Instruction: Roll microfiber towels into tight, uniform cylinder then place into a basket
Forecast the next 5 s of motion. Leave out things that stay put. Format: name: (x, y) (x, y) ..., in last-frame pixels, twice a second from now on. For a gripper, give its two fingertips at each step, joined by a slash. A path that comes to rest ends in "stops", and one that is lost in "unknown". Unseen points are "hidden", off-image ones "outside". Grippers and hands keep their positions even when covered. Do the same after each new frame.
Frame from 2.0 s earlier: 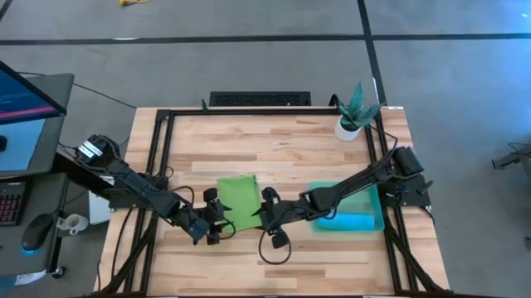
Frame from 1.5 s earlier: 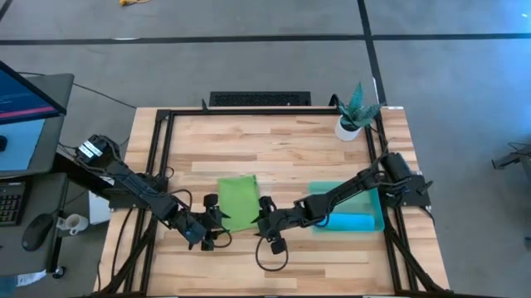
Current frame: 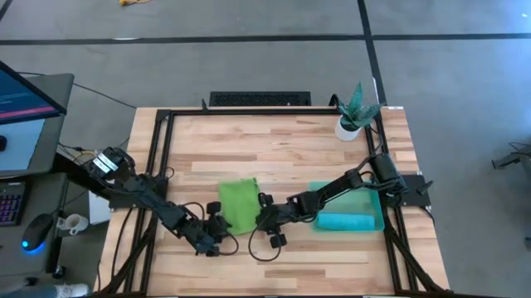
green microfiber towel: (241, 207) (242, 223) (246, 223) (249, 219) (253, 218) (256, 217) stops
robot's left gripper: (230, 225)/(230, 232) (232, 245)/(232, 246) (225, 242)/(225, 242) (228, 237)/(228, 238) (232, 228)/(232, 229) (230, 221)/(231, 226) (245, 228)/(245, 233) (246, 221)/(246, 224) stops
robot's right gripper: (258, 228)/(256, 221) (264, 240)/(263, 238) (258, 231)/(258, 230) (263, 238)/(263, 238) (266, 229)/(266, 228) (270, 227)/(271, 226) (270, 225)/(270, 224) (270, 225)/(270, 225) (271, 228)/(271, 226) (271, 229)/(273, 222) (284, 225)/(285, 216)

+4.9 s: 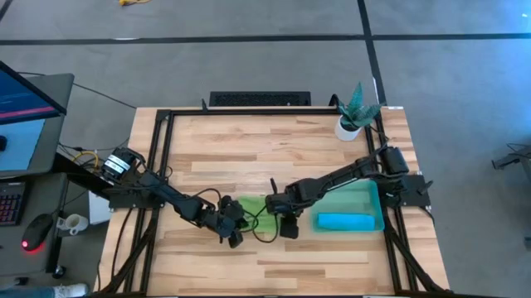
green microfiber towel: (256, 214) (256, 214) (256, 214) (256, 214) (256, 213) (256, 212) (256, 212) (256, 212) (256, 212) (256, 222) (255, 231)
robot's left gripper: (245, 221)/(246, 224) (246, 221)/(247, 224) (246, 221)/(247, 224) (246, 221)/(247, 224) (246, 218)/(247, 226) (243, 219)/(243, 228) (241, 225)/(239, 233) (244, 221)/(241, 231) (244, 217)/(242, 227) (242, 223)/(242, 224) (235, 246)/(235, 247)
robot's right gripper: (283, 224)/(284, 216) (275, 223)/(275, 213) (271, 234)/(269, 223) (275, 230)/(274, 218) (275, 224)/(275, 223) (275, 224)/(275, 223) (274, 224)/(274, 223) (274, 224)/(274, 223) (274, 224)/(274, 223) (275, 229)/(275, 228) (277, 256)/(277, 255)

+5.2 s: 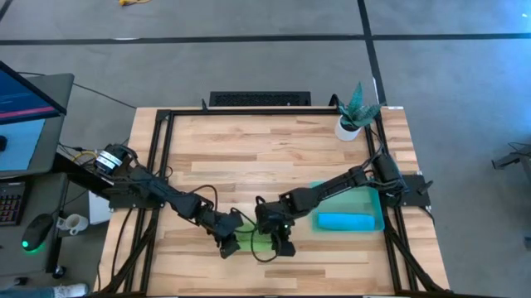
robot's left gripper: (234, 250)/(234, 250) (235, 247)/(235, 248) (233, 242)/(234, 244) (225, 236)/(226, 243) (233, 238)/(232, 245) (242, 250)/(240, 257) (245, 248)/(244, 255) (244, 234)/(244, 241) (237, 236)/(237, 242) stops
robot's right gripper: (277, 255)/(277, 254) (274, 246)/(274, 245) (272, 244)/(273, 243) (273, 243)/(273, 242) (272, 243)/(273, 242) (272, 243)/(272, 242) (273, 243)/(273, 243) (273, 244)/(273, 243) (270, 244)/(271, 242) (270, 244)/(272, 239) (274, 222)/(275, 216)

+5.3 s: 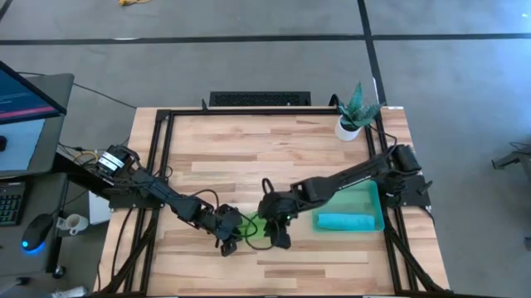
green microfiber towel: (252, 226) (252, 224) (252, 222) (252, 220) (252, 219) stops
robot's left gripper: (238, 232)/(239, 238) (239, 231)/(240, 237) (239, 230)/(241, 236) (240, 227)/(242, 233) (240, 225)/(241, 232) (249, 222)/(248, 229) (256, 218)/(256, 225) (250, 219)/(250, 226) (247, 219)/(247, 225) stops
robot's right gripper: (265, 235)/(265, 229) (263, 242)/(263, 237) (264, 229)/(266, 224) (266, 226)/(268, 221) (267, 226)/(269, 221) (267, 226)/(269, 221) (267, 226)/(269, 221) (266, 227)/(268, 222) (267, 223)/(269, 218) (272, 228)/(272, 221) (266, 226)/(265, 219)

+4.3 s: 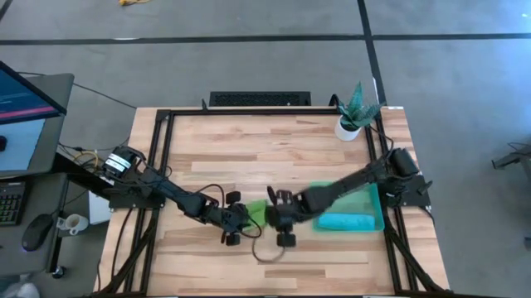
green microfiber towel: (254, 215) (253, 215) (253, 215) (252, 215) (252, 215) (250, 215) (247, 213) (247, 213) (247, 213) (249, 217) (256, 238)
robot's left gripper: (247, 219)/(247, 226) (244, 218)/(243, 225) (245, 219)/(243, 226) (244, 219)/(243, 226) (245, 219)/(243, 226) (245, 219)/(244, 226) (238, 212)/(237, 219) (233, 213)/(231, 220) (234, 216)/(232, 227) (236, 209)/(235, 220) (231, 230)/(231, 232)
robot's right gripper: (273, 225)/(273, 218) (267, 228)/(266, 221) (266, 227)/(265, 217) (266, 233)/(261, 221) (265, 228)/(261, 216) (268, 228)/(265, 215) (267, 222)/(266, 220) (267, 222)/(267, 220) (267, 223)/(266, 220) (267, 225)/(267, 223) (268, 239)/(268, 236)

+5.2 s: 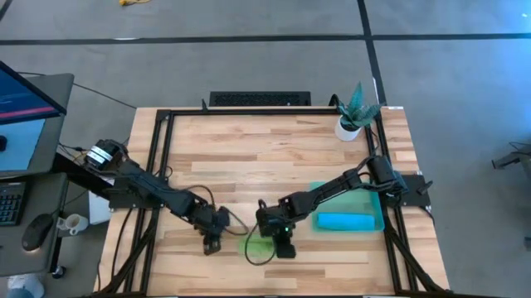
green microfiber towel: (258, 246) (256, 239) (256, 237) (256, 235) (256, 235) (256, 234) (257, 231) (258, 230) (258, 238) (258, 246) (257, 250)
robot's left gripper: (224, 239)/(224, 241) (224, 231)/(225, 231) (231, 223)/(231, 223) (241, 234)/(241, 234) (240, 229)/(239, 235) (247, 240)/(245, 248) (246, 227)/(245, 233) (243, 223)/(242, 229) (235, 255)/(235, 256) (236, 248)/(236, 249) (239, 240)/(239, 243)
robot's right gripper: (274, 251)/(274, 248) (273, 246)/(273, 244) (270, 241)/(270, 240) (270, 242)/(270, 240) (270, 242)/(270, 240) (269, 242)/(270, 240) (269, 242)/(270, 240) (269, 241)/(269, 239) (275, 259)/(275, 257) (275, 254)/(275, 252) (273, 251)/(274, 249)

